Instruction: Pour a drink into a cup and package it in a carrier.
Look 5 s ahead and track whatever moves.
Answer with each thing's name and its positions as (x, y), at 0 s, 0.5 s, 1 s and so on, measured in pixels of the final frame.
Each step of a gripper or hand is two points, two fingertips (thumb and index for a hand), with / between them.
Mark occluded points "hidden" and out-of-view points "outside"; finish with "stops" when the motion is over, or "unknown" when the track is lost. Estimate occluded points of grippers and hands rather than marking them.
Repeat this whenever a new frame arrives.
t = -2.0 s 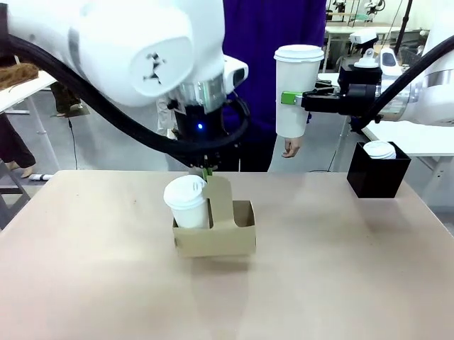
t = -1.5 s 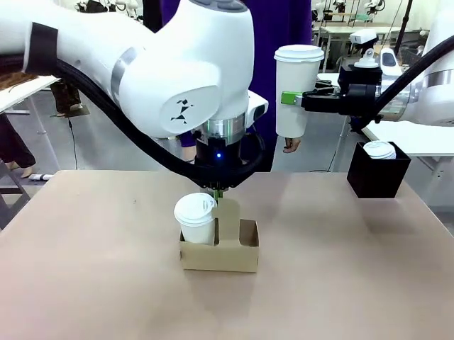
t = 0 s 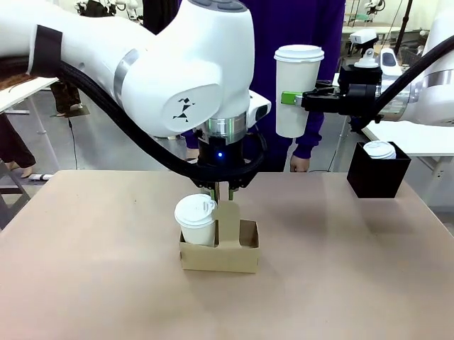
white lidded paper cup: (296, 91) (300, 111) (295, 137) (275, 163) (271, 168) (262, 178) (253, 188) (248, 197) (249, 206) (249, 215) (248, 221)
hand on the left: (199, 164)/(195, 170) (197, 168)/(192, 172) (192, 169)/(187, 175) stops
hand on the right: (292, 171)/(295, 175) (290, 170)/(294, 174) outside outside outside outside outside (279, 169)/(282, 173) stops
robot's left gripper: (242, 195)/(208, 193) (234, 167)/(201, 168) (190, 132)/(162, 136) (159, 148)/(137, 150) (160, 150)/(137, 151) (141, 154)/(122, 157) (117, 156)/(103, 156) (112, 160)/(100, 158) stops
robot's right gripper: (282, 89)/(281, 97) (286, 109)/(288, 117) (279, 134)/(289, 145) (257, 161)/(266, 177) (257, 164)/(266, 179) (242, 174)/(252, 190) (231, 188)/(243, 205) (229, 193)/(241, 210) (232, 203)/(245, 221) (231, 213)/(245, 231) (231, 215)/(247, 234)

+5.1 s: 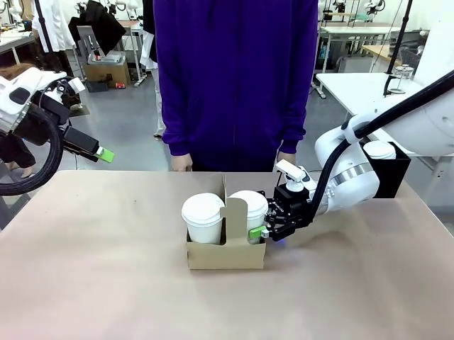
brown cardboard cup carrier: (226, 234) (226, 234) (226, 234) (226, 234) (226, 234) (226, 234) (226, 234) (226, 234) (226, 234) (235, 180) (291, 136)
white lidded paper cup: (204, 225) (204, 225) (204, 225) (204, 225) (204, 225) (204, 225) (204, 225) (204, 225) (204, 225) (216, 167) (286, 126)
white lidded paper cup: (248, 222) (248, 222) (248, 222) (248, 222) (248, 222) (248, 222) (248, 222) (248, 222) (248, 222) (257, 170) (303, 126)
hand on the left: (190, 170)/(186, 176) (192, 170)/(187, 176) (194, 171)/(189, 177) (194, 171)/(189, 178) (190, 171)/(185, 177) (190, 171)/(185, 177) (194, 169)/(189, 175) (220, 142)/(211, 144) (228, 188)/(220, 193) (246, 134)/(237, 136) (308, 94)/(301, 97)
hand on the right: (279, 169)/(282, 173) (279, 167)/(282, 171) (282, 167)/(281, 171) (282, 166)/(279, 171) (279, 168)/(276, 171) (278, 168)/(275, 171) (281, 167)/(278, 171) (289, 168)/(285, 171) (304, 166)/(299, 170) (288, 140)/(283, 145) outside
robot's right gripper: (232, 213)/(249, 234) (237, 206)/(255, 228) (246, 199)/(263, 222) (275, 183)/(287, 206) (335, 163)/(335, 180) (389, 164)/(383, 176) stops

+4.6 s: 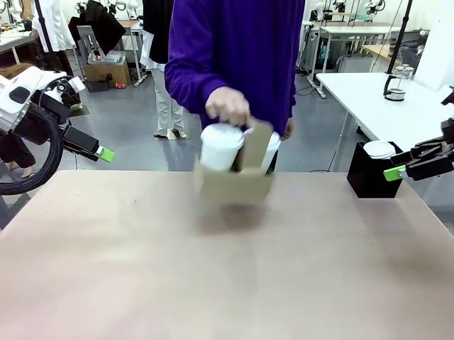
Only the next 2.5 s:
brown cardboard cup carrier: (236, 169) (305, 127) (367, 97) (406, 89) (416, 91) (416, 91)
white lidded paper cup: (219, 156) (303, 118) (378, 91) (417, 86) (423, 86) (423, 86)
white lidded paper cup: (258, 160) (314, 117) (363, 89) (396, 86) (409, 88) (410, 89)
hand on the left: (249, 123)/(240, 125) (323, 87)/(317, 91) (388, 61)/(385, 67) (426, 59)/(429, 64) (433, 65)/(441, 65) (429, 68)/(437, 62)

